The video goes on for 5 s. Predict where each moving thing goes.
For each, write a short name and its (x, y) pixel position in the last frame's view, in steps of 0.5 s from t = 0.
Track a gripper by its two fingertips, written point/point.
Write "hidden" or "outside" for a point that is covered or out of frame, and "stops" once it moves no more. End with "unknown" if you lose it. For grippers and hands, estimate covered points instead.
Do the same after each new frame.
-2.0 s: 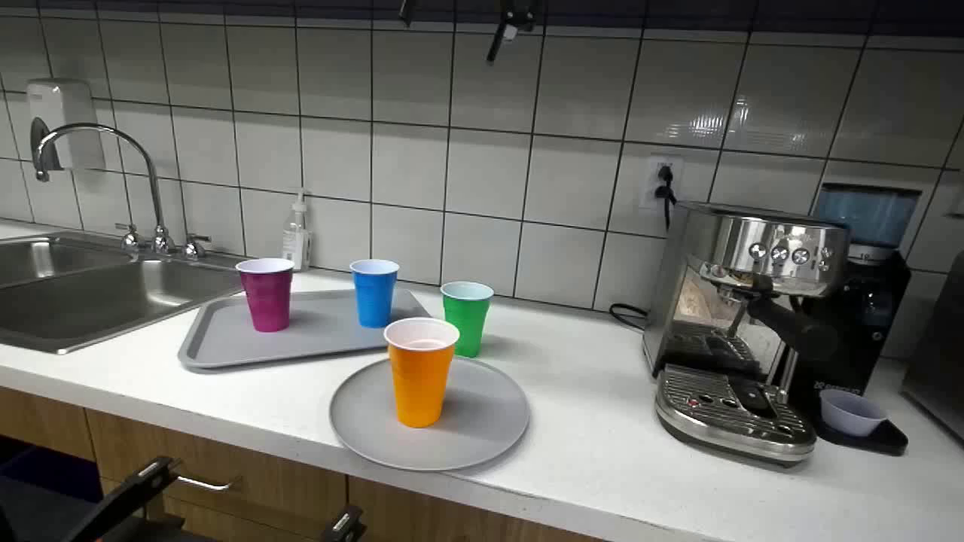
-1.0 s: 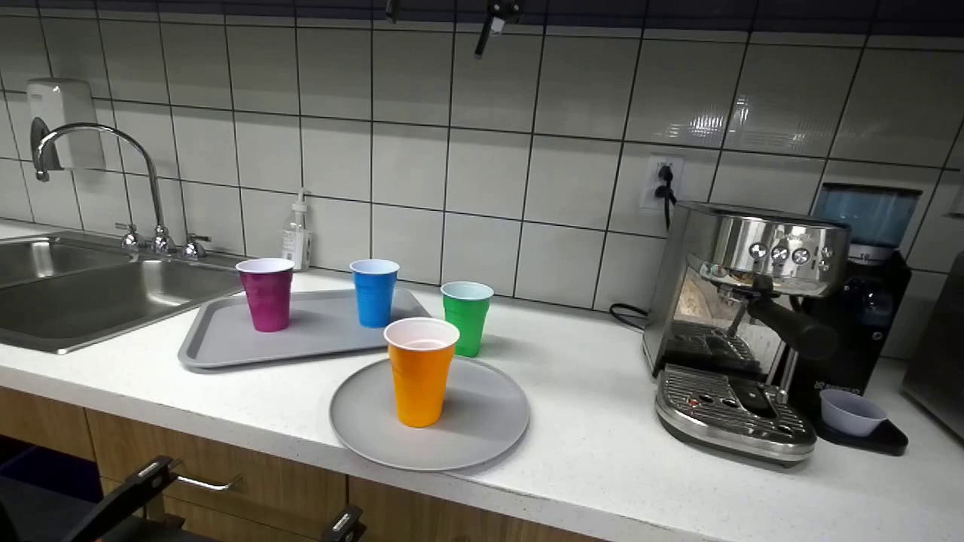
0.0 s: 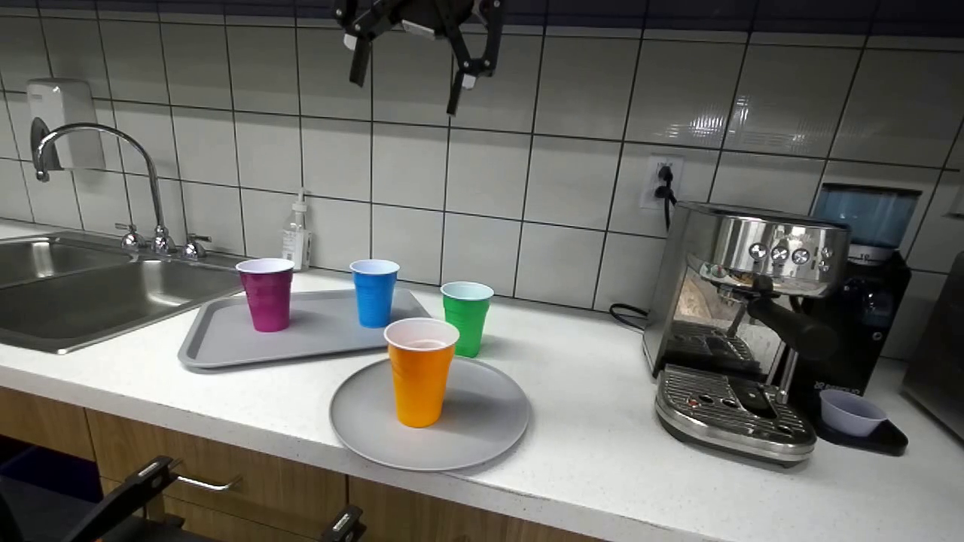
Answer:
gripper: (450, 115)/(362, 87) (436, 153)/(348, 132) (415, 191)/(331, 176) (417, 232)/(340, 217) (419, 261)/(348, 250) (417, 280)/(348, 271) (417, 280)/(348, 271) (418, 289)/(349, 280) (425, 310)/(360, 303) (425, 334)/(362, 327) (427, 339)/(364, 333)

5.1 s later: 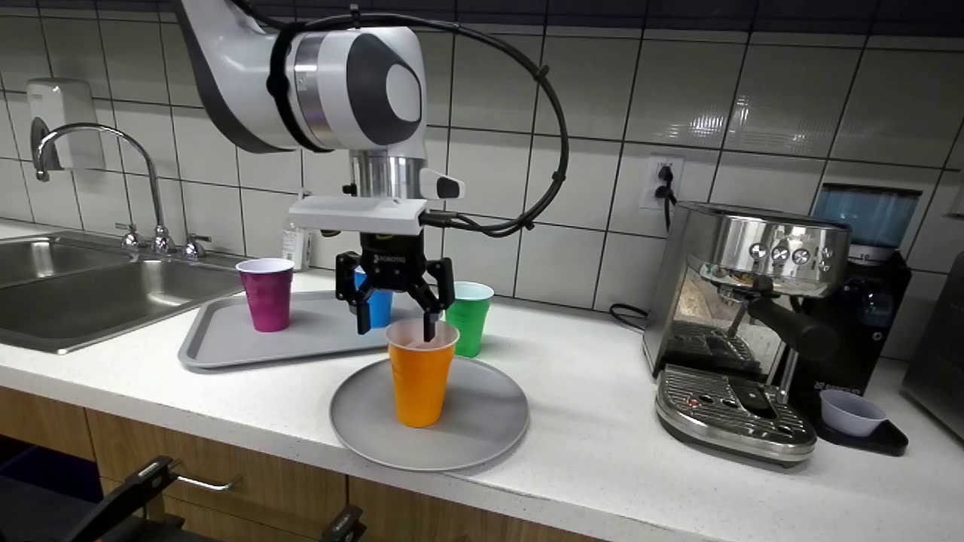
orange plastic cup: (420, 370) (420, 370) (427, 358) (435, 345) (443, 331) (454, 297) (465, 264) (472, 251) (473, 249) (472, 256) (470, 261)
gripper: (427, 339)/(365, 334) (413, 347)/(386, 344) (402, 347)/(399, 347) (406, 341)/(403, 341) (418, 311)/(415, 311) (429, 277)/(426, 276) (441, 245)/(438, 245) (449, 235)/(447, 235) (453, 236)/(450, 236) (453, 241)/(451, 240) (451, 246)/(449, 246)

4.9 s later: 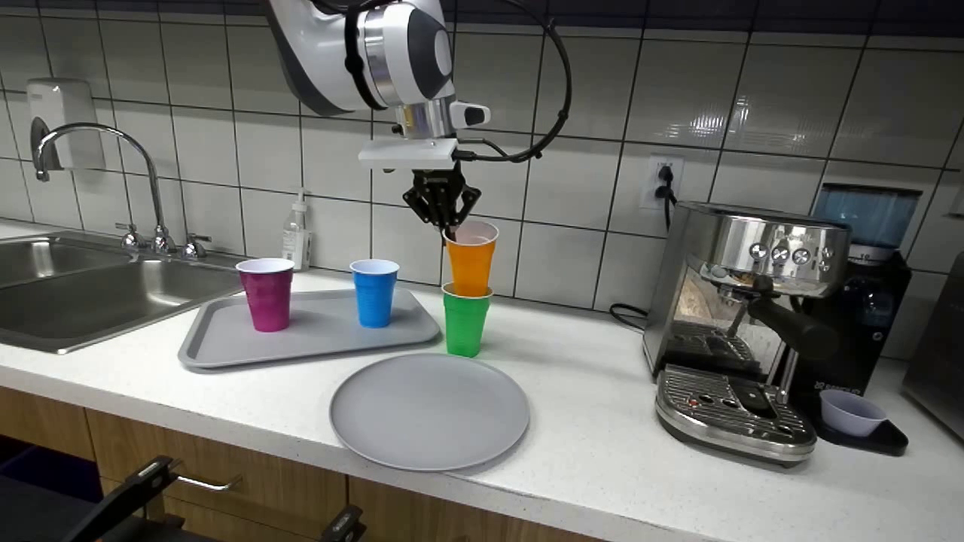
orange plastic cup: (470, 260) (469, 264) (468, 268) (467, 275) (464, 282) (465, 287) (465, 291) (467, 295) stops
gripper: (451, 245)/(449, 245) (451, 248)/(448, 247) (450, 253)/(447, 253) (448, 261)/(446, 260) (445, 269)/(443, 269) (445, 276)/(443, 275) (447, 279)/(446, 278) (449, 281)/(447, 281) stops

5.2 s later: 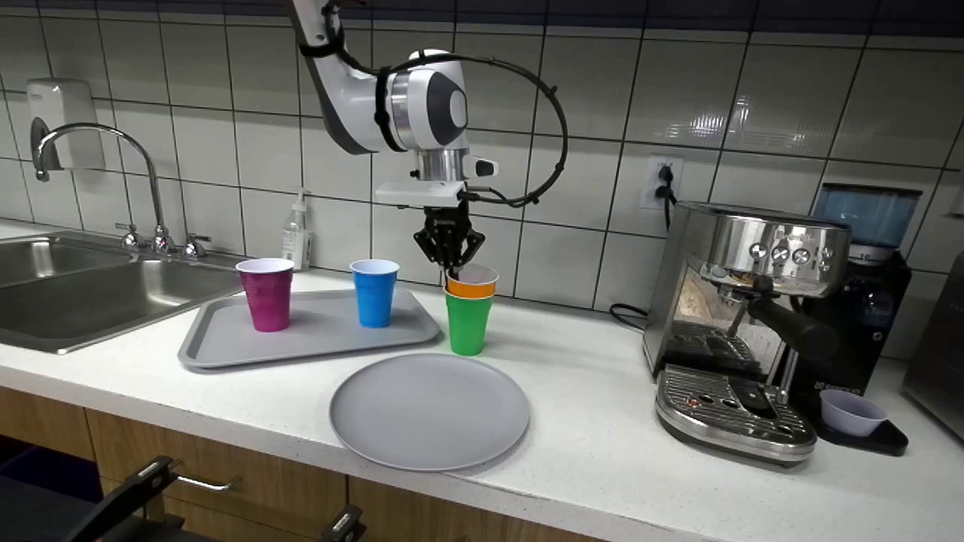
gripper: (454, 287)/(452, 286) (454, 287)/(452, 286) (454, 287)/(451, 287) (464, 288)/(440, 286) (473, 285)/(429, 281) (474, 283)/(429, 280) (473, 267)/(428, 264) (472, 267)/(426, 264) (472, 268)/(426, 265) (465, 268)/(421, 263) (437, 264)/(395, 257)

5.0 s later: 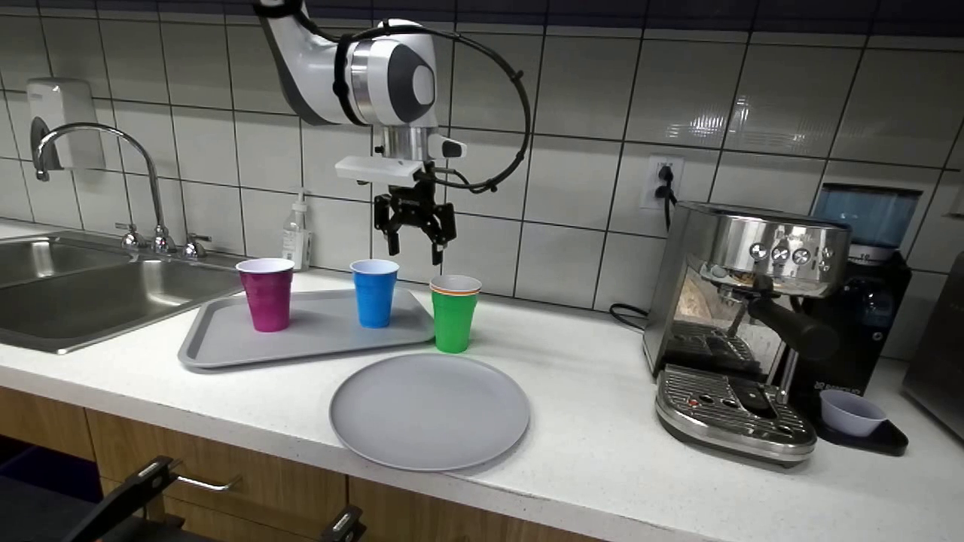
blue plastic cup: (374, 292) (374, 292) (374, 292) (374, 292) (374, 292) (374, 292) (373, 292) (371, 289) (372, 275) (376, 265) (379, 253)
gripper: (437, 264)/(395, 257) (409, 266)/(371, 257) (401, 273)/(366, 261) (401, 276)/(368, 262) (400, 282)/(370, 268) (393, 287)/(371, 278) (384, 286)/(380, 285) (382, 284)/(381, 284) (385, 270)/(384, 269) (391, 258)/(389, 257) (394, 247)/(392, 247)

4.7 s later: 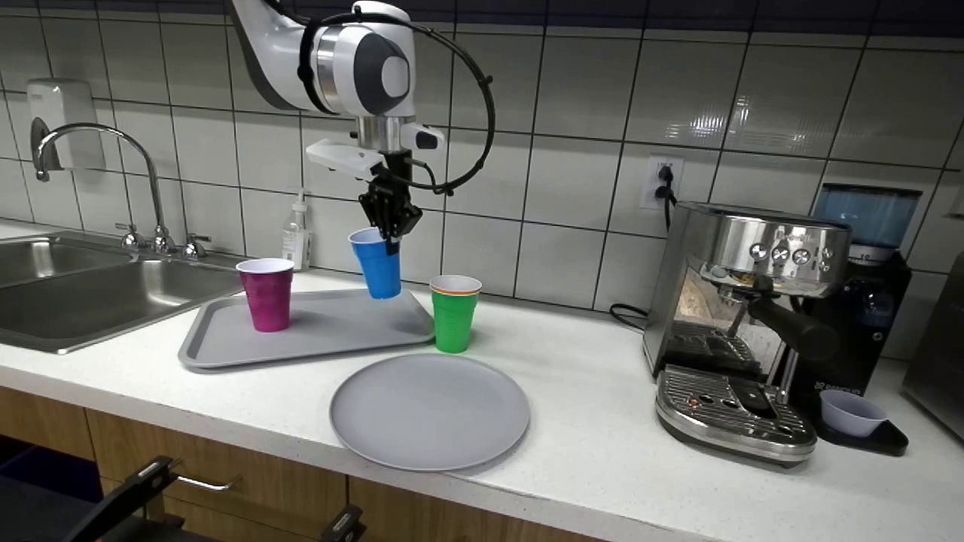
blue plastic cup: (378, 262) (380, 249) (387, 238) (403, 234) (420, 231) (432, 230) (440, 233) (447, 238) (449, 247) (448, 253) (447, 258)
gripper: (392, 255)/(391, 254) (395, 242)/(393, 242) (404, 228)/(402, 227) (418, 222)/(416, 222) (438, 223)/(436, 222) (451, 222)/(449, 221) (460, 223)/(458, 222) (463, 230)/(461, 229) (464, 240)/(463, 239) (462, 246)/(460, 245) (461, 250)/(460, 249)

